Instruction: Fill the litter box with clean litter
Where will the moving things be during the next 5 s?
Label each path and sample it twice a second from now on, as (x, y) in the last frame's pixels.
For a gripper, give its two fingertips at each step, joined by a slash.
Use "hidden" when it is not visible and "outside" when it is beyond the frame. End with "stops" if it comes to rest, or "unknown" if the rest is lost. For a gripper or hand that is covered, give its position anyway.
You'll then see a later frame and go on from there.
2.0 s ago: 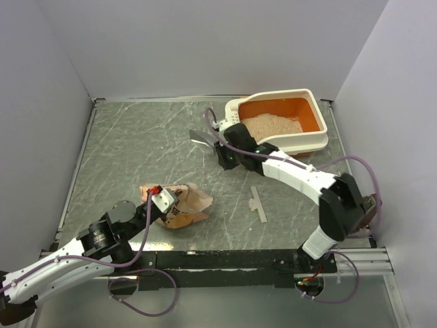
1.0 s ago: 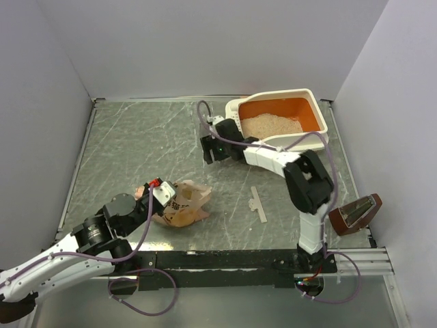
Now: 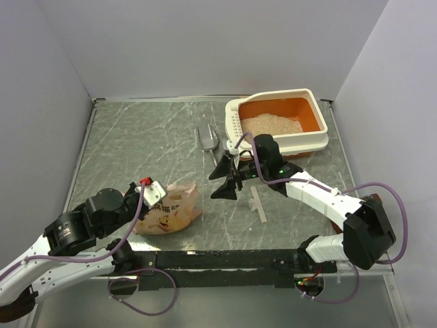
peach cat litter bag: (167, 210) (167, 210) (171, 209) (178, 206) (187, 203) (207, 193) (206, 186) (208, 187) (208, 189) (210, 195) (209, 191)
robot's left gripper: (160, 190)/(160, 190) (160, 191)/(160, 191) (159, 191)/(159, 191) (158, 191)/(158, 191) (177, 179)/(177, 179) (201, 156)/(204, 159) (157, 149)/(174, 160) (160, 166)/(177, 175) (173, 168)/(184, 179) (187, 176)/(189, 183) (188, 181)/(188, 181)
robot's right gripper: (210, 196)/(208, 178) (197, 198)/(194, 182) (185, 201)/(181, 186) (182, 194)/(182, 194) (205, 177)/(205, 177) (228, 174)/(228, 174) (236, 182)/(236, 182) (239, 185)/(239, 185) (238, 187)/(238, 187) stops

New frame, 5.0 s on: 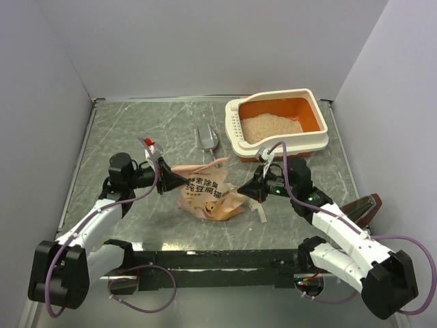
peach cat litter bag: (209, 191) (205, 191) (204, 191) (203, 191) (203, 193) (207, 201) (204, 212) (203, 218) (200, 226) (198, 228) (196, 227)
robot's left gripper: (188, 181)/(188, 181) (183, 179)/(183, 179) (180, 181)/(180, 181) (180, 182)/(180, 182) (180, 185)/(180, 185) (182, 188)/(182, 188) (179, 212)/(179, 212) (177, 227)/(177, 227) (171, 237)/(171, 237) (166, 238)/(166, 238) (166, 234)/(166, 234)
robot's right gripper: (238, 190)/(238, 190) (236, 191)/(243, 184) (234, 192)/(239, 184) (234, 191)/(238, 182) (234, 191)/(234, 191) (236, 204)/(236, 204) (239, 218)/(239, 218) (242, 229)/(242, 229) (245, 236)/(246, 236) (245, 208)/(252, 203) (219, 231)/(223, 216)

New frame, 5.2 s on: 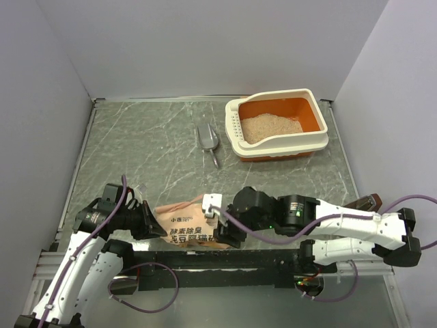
peach cat litter bag: (195, 227) (195, 227) (195, 228) (196, 228) (202, 225) (206, 222) (209, 222) (214, 222) (217, 222) (217, 220) (218, 218)
robot's left gripper: (166, 234)/(166, 234) (165, 234)/(165, 234) (165, 234)/(165, 234) (165, 235)/(165, 235) (156, 200)/(159, 200) (176, 202)/(180, 206) (195, 192)/(200, 199) (198, 206)/(202, 216) (208, 214)/(211, 228) (207, 214)/(211, 228) (212, 219)/(212, 219)
robot's right gripper: (216, 240)/(218, 223) (205, 247)/(205, 228) (202, 249)/(202, 230) (210, 240)/(210, 238) (213, 232)/(213, 232) (220, 229)/(220, 229) (222, 226)/(222, 226) (224, 226)/(224, 226) (224, 227)/(224, 227) (224, 227)/(224, 227) (228, 226)/(229, 224)

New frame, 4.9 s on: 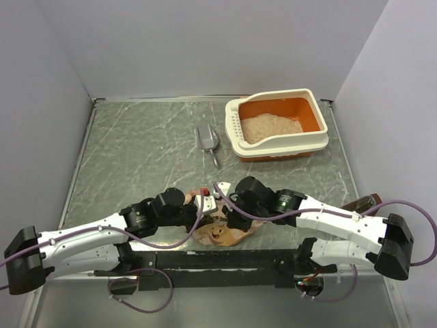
peach cat litter bag: (220, 219) (210, 216) (203, 214) (195, 213) (193, 212) (199, 203) (200, 188) (200, 191) stops
robot's left gripper: (213, 220)/(213, 220) (200, 211)/(200, 211) (190, 208)/(190, 208) (191, 209)/(191, 209) (190, 209)/(190, 209) (192, 202)/(192, 202) (190, 189)/(190, 189) (194, 194)/(194, 194) stops
robot's right gripper: (228, 226)/(228, 226) (232, 197)/(243, 187) (228, 201)/(236, 186) (220, 204)/(221, 185) (213, 205)/(211, 188) (219, 193)/(219, 193) (219, 185)/(219, 185) (219, 192)/(223, 179) (240, 171)/(261, 163) (248, 195)/(264, 193) (246, 207)/(259, 204)

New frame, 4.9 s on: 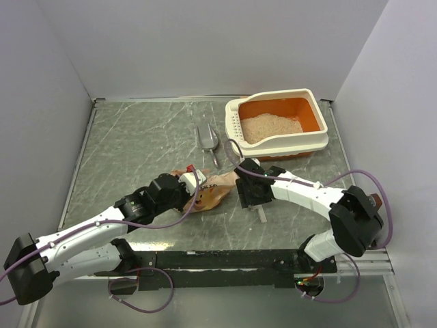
peach cat litter bag: (203, 191) (203, 191) (203, 191) (202, 189) (198, 184) (195, 183) (195, 181) stops
long white bag clip: (257, 204) (257, 204) (259, 204) (260, 196) (258, 185) (235, 182) (230, 197) (220, 197) (214, 198) (210, 200) (206, 202)
robot's left gripper: (192, 192)/(192, 192) (192, 192)/(192, 192) (192, 192)/(192, 192) (189, 191)/(193, 196) (191, 176)/(198, 186) (200, 174)/(208, 183) (208, 178)/(211, 191) (206, 183)/(206, 197) (209, 187)/(209, 192) (208, 192)/(208, 194) (200, 196)/(200, 197)
robot's right gripper: (245, 206)/(260, 202) (250, 207)/(262, 204) (255, 203)/(258, 202) (261, 199)/(261, 199) (261, 181)/(261, 181) (240, 182)/(240, 182) (237, 196)/(237, 196) (228, 196)/(228, 196) (222, 196)/(222, 196) (220, 201)/(218, 194) (226, 200)/(227, 182)

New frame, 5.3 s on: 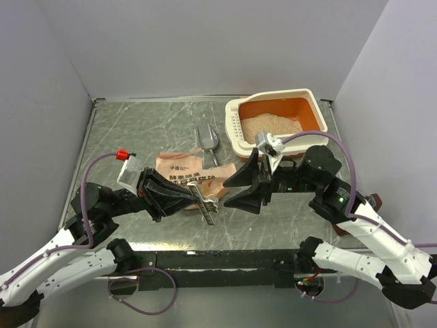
long white bag clip: (203, 203) (206, 200) (204, 198) (203, 196) (222, 181) (237, 181) (236, 192) (240, 193) (240, 194) stops
robot's left gripper: (200, 196)/(200, 197) (203, 193)/(203, 194) (202, 191)/(202, 192) (196, 179)/(199, 205) (189, 172)/(204, 193) (191, 180)/(203, 201) (197, 171)/(207, 193) (208, 169)/(216, 191) (207, 167)/(215, 188) (198, 169)/(206, 188) (188, 178)/(194, 189)
robot's right gripper: (223, 202)/(223, 184) (213, 205)/(211, 187) (210, 207)/(208, 191) (207, 195)/(207, 195) (231, 176)/(231, 176) (243, 180)/(243, 180) (242, 191)/(242, 191) (247, 193)/(247, 193) (247, 193)/(247, 193) (243, 193)/(243, 193) (242, 193)/(242, 193)

